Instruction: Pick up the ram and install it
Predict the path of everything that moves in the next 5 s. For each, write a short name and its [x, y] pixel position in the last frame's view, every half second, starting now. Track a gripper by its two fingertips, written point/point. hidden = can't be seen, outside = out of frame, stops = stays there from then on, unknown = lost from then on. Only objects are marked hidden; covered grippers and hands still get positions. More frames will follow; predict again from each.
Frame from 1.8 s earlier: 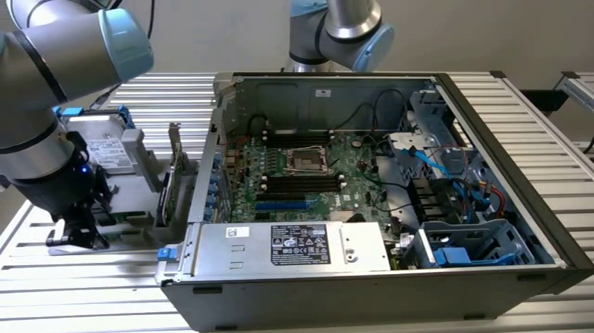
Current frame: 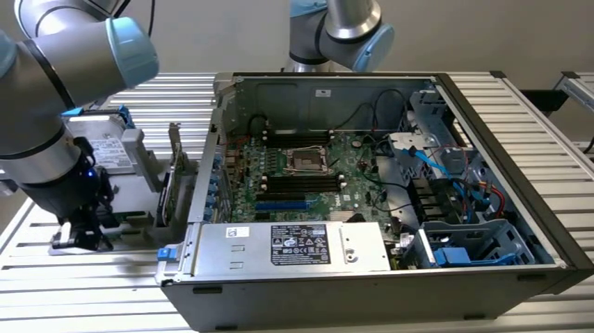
gripper: [111, 228]/[105, 249] [112, 226]/[105, 247] [111, 226]/[105, 247] [112, 226]/[105, 247] [111, 227]/[105, 246] [110, 234]/[108, 240] [109, 236]/[108, 238] stops

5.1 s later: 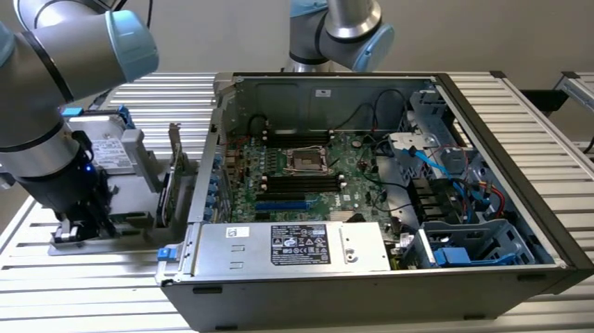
green RAM stick: [99, 233] [97, 231] [95, 229] [92, 227] [88, 224] [84, 221] [80, 218] [79, 211] [80, 203] [81, 193] [85, 183]
gripper: [107, 233]/[106, 235] [105, 232]/[105, 233] [104, 230]/[103, 232] [102, 228]/[102, 230] [100, 226]/[100, 228] [97, 222]/[97, 224] [94, 217]/[93, 219] [91, 211]/[91, 212] [91, 203]/[90, 205] [93, 193]/[93, 195] [97, 182]/[96, 184]

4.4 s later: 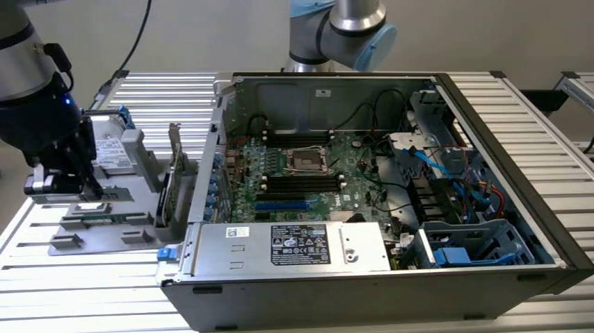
green RAM stick: [81, 195] [84, 185] [89, 175] [98, 164] [111, 154] [127, 149] [145, 147] [163, 145] [184, 144] [207, 143] [229, 143]
gripper: [93, 195]/[92, 197] [96, 185]/[95, 187] [102, 173]/[101, 175] [113, 163]/[112, 165] [126, 153]/[125, 155] [141, 145]/[140, 147] [160, 144]/[159, 146] [179, 144]/[178, 146] [197, 143]/[197, 145] [217, 143]/[217, 145] [236, 143]/[236, 145]

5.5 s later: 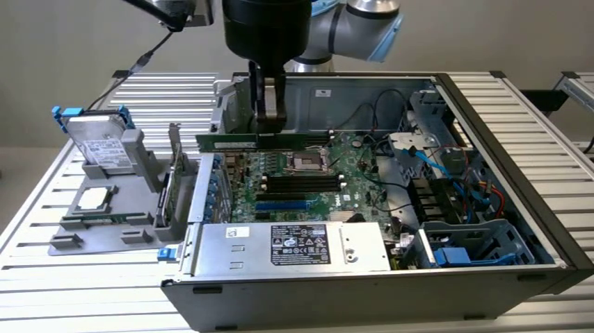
green RAM stick: [251, 142] [269, 142] [284, 140] [296, 137] [303, 132] [304, 126] [303, 121] stops
gripper: [266, 142]/[266, 144] [285, 142]/[285, 143] [299, 139]/[299, 141] [309, 136]/[309, 138] [316, 131]/[316, 133] [315, 126]/[315, 127] [313, 120]/[313, 121] stops

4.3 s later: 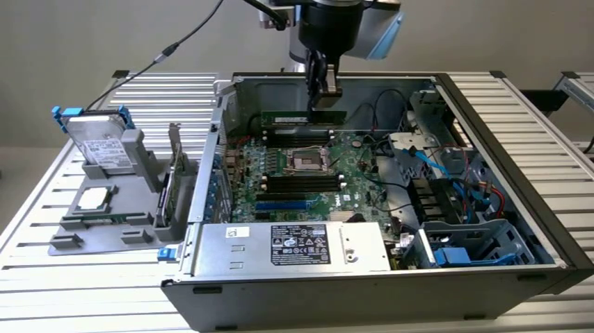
green RAM stick: [303, 118] [303, 119] [303, 120] [303, 120] [303, 121] [303, 124] [303, 128] [303, 133] [303, 138] [303, 142] [303, 147]
gripper: [314, 117]/[314, 119] [314, 118]/[315, 119] [314, 118]/[315, 119] [314, 118]/[315, 119] [314, 120]/[314, 121] [313, 123]/[314, 125] [313, 127]/[313, 129] [312, 131]/[313, 133] [312, 136]/[312, 137] [312, 140]/[312, 141] [311, 145]/[312, 146]

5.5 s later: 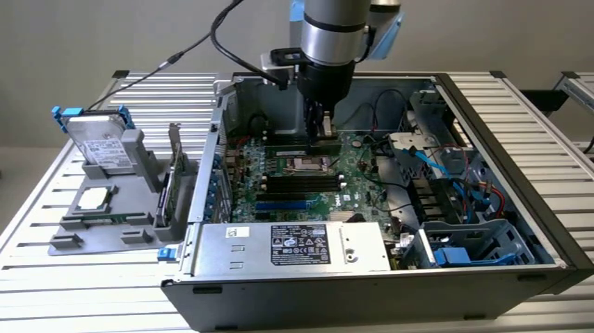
green RAM stick: [303, 152] [303, 159] [303, 166] [304, 172] [305, 173] [305, 174] [305, 176] stops
gripper: [311, 151]/[312, 152] [311, 158]/[312, 159] [312, 164]/[312, 166] [314, 170]/[315, 172] [314, 172]/[315, 173] stops

